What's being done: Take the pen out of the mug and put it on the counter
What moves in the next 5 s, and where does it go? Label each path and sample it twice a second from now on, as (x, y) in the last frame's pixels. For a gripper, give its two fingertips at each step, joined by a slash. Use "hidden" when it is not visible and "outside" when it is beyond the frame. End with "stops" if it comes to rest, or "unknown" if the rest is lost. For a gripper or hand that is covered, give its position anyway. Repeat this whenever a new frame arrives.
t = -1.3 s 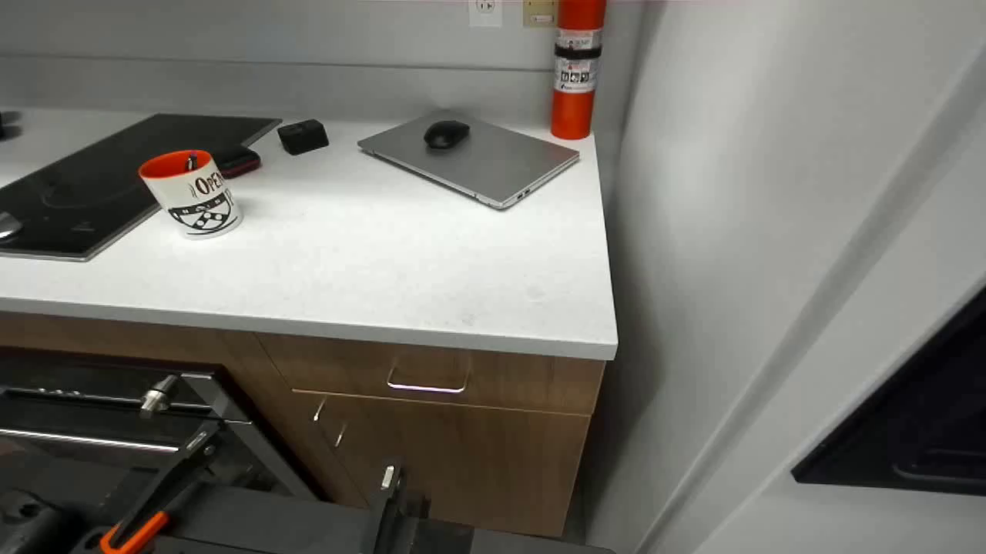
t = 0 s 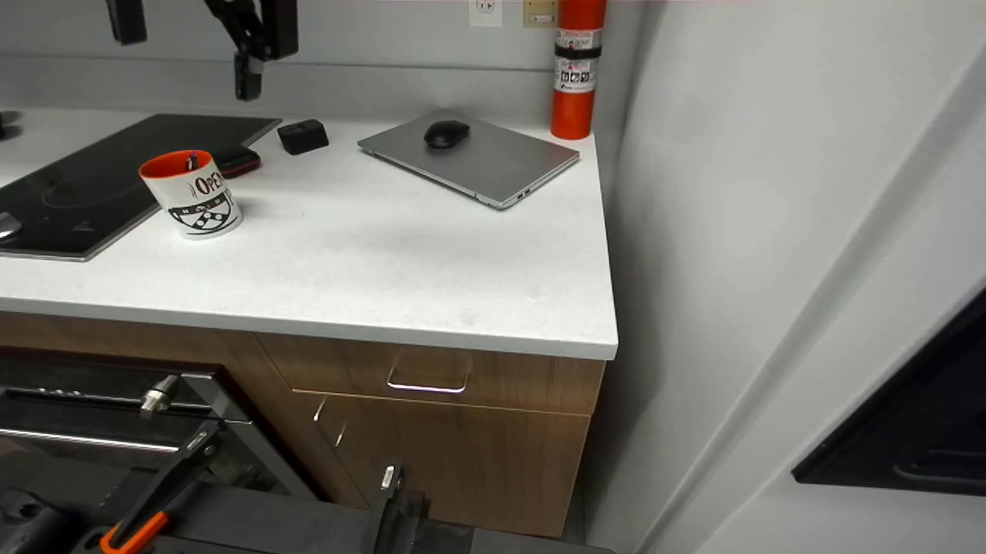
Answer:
black pen: (191, 191) (191, 191) (191, 191) (191, 191) (191, 191) (191, 191) (191, 191) (192, 191) (189, 185) (164, 159) (173, 143)
gripper: (252, 96)/(140, 43) (256, 89)/(146, 34) (229, 112)/(132, 60) (245, 144)/(165, 105) (243, 149)/(164, 109) (235, 168)/(159, 129) (223, 175)/(150, 137) (209, 175)/(180, 159) (196, 164)/(187, 160) (168, 139)/(158, 133) (144, 93)/(133, 86)

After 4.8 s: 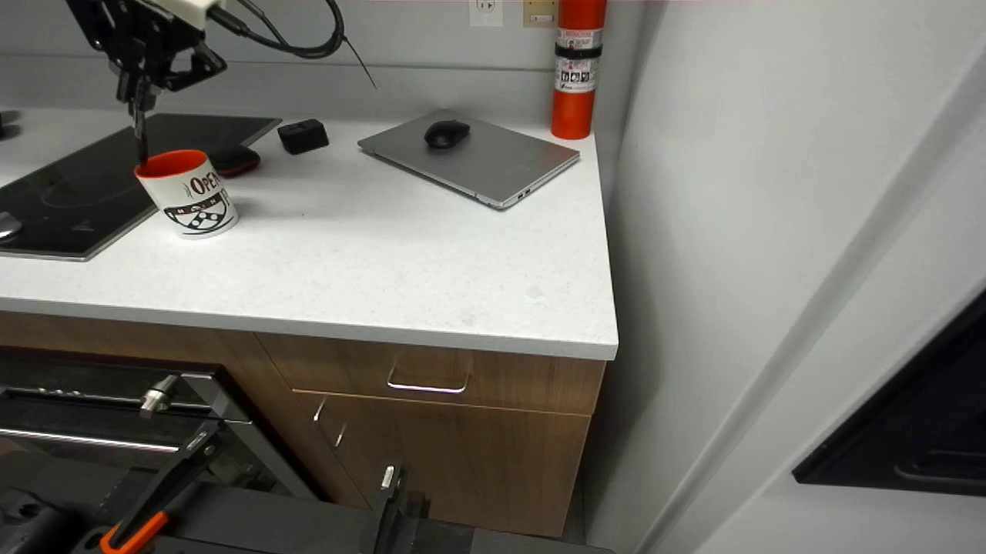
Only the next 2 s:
black pen: (142, 137) (220, 152) (299, 168) (326, 217) (297, 214)
gripper: (142, 108)/(131, 102) (206, 105)/(196, 98) (296, 165)/(288, 160) (312, 224)/(296, 213) (338, 222)/(293, 191)

